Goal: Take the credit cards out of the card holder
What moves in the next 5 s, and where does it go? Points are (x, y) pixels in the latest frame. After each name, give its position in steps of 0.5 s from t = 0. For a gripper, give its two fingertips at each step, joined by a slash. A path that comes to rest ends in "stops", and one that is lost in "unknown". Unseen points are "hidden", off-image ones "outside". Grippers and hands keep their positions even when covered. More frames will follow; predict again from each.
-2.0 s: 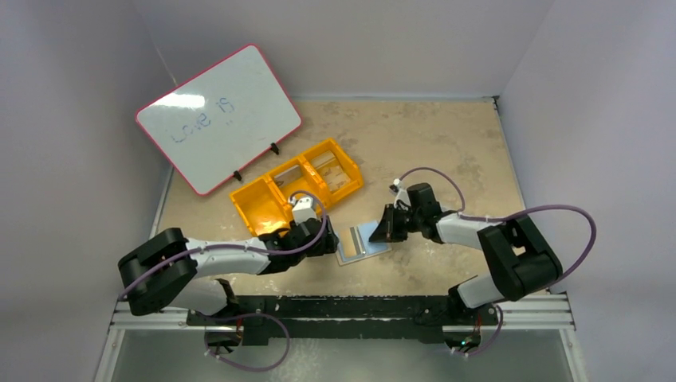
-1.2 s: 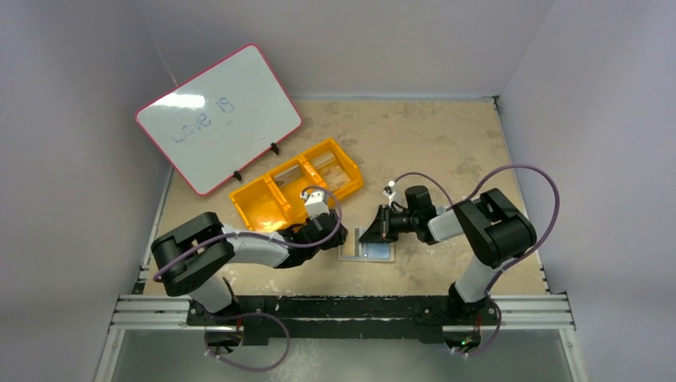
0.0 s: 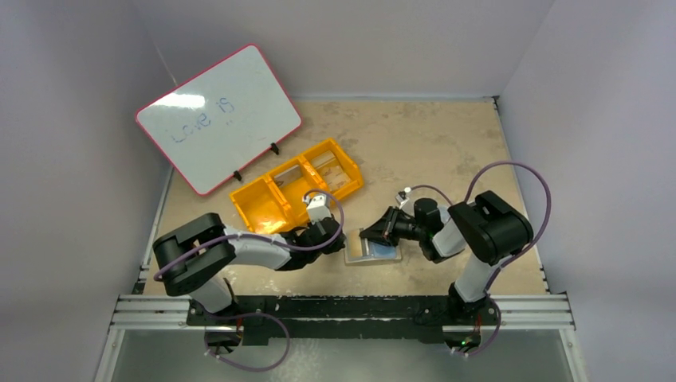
gold card with black stripe: (357, 246) (359, 247) (361, 248) (364, 248) (366, 249) (369, 251) (374, 253) stops
left gripper: (344, 246)/(345, 240) (344, 246)/(345, 240) (344, 247)/(345, 240) (344, 247)/(345, 241) (344, 247)/(345, 241) (344, 247)/(345, 241) (344, 247)/(345, 241) (343, 251)/(345, 243) (347, 256)/(349, 247) (351, 252)/(352, 243) (354, 256)/(355, 248)
right gripper: (360, 233)/(367, 241) (361, 236)/(368, 243) (363, 239)/(369, 244) (365, 240)/(371, 245) (368, 241)/(373, 246) (372, 244)/(376, 248) (377, 247)/(381, 250) stops

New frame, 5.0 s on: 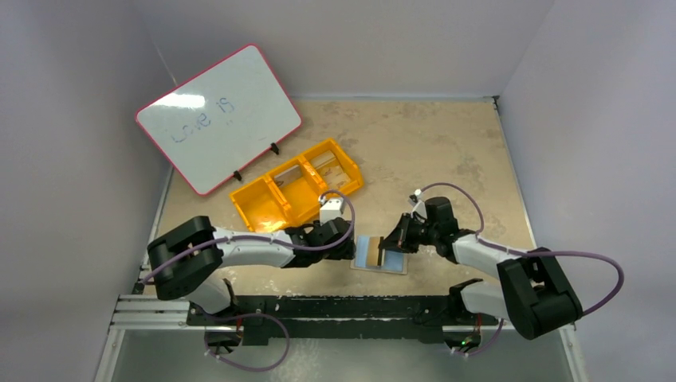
blue card holder: (379, 254) (380, 253) (367, 250) stops
gold card with black stripe: (376, 251) (377, 250) (382, 248) (388, 214) (372, 185) (353, 163) (342, 169) (335, 172) (337, 178) stops
left gripper: (354, 256)/(355, 248) (353, 254)/(356, 246) (344, 254)/(346, 247) (338, 250)/(340, 241) (320, 243)/(322, 225) (306, 240)/(298, 210) (296, 236)/(285, 208) (291, 234)/(279, 206) (291, 231)/(277, 203) stops
right gripper: (379, 245)/(382, 248) (380, 244)/(383, 247) (386, 242)/(388, 245) (391, 209)/(393, 212) (376, 180)/(378, 183) (356, 157)/(358, 160) (346, 162)/(348, 165) (339, 164)/(341, 168) (338, 170)/(340, 173) stops

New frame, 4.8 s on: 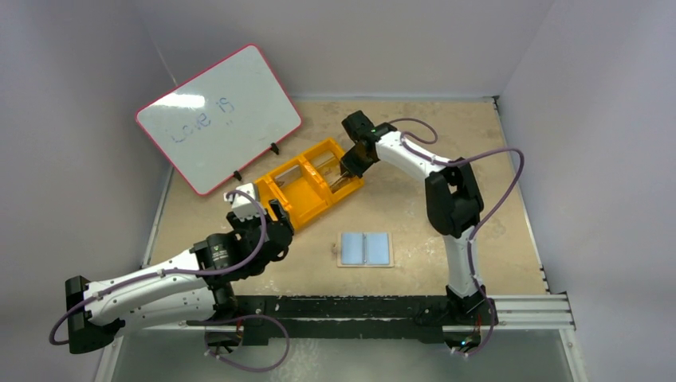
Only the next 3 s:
left gripper: (290, 229)/(275, 202) (289, 228)/(274, 201) (296, 230)/(281, 202) (319, 241)/(310, 212) (339, 243)/(337, 213) (300, 212)/(289, 175) (244, 184)/(224, 138)
right gripper: (341, 172)/(344, 175) (336, 162)/(343, 166) (341, 161)/(350, 167) (359, 194)/(371, 202) (380, 209)/(391, 222) (403, 172)/(418, 185) (427, 147)/(448, 154)

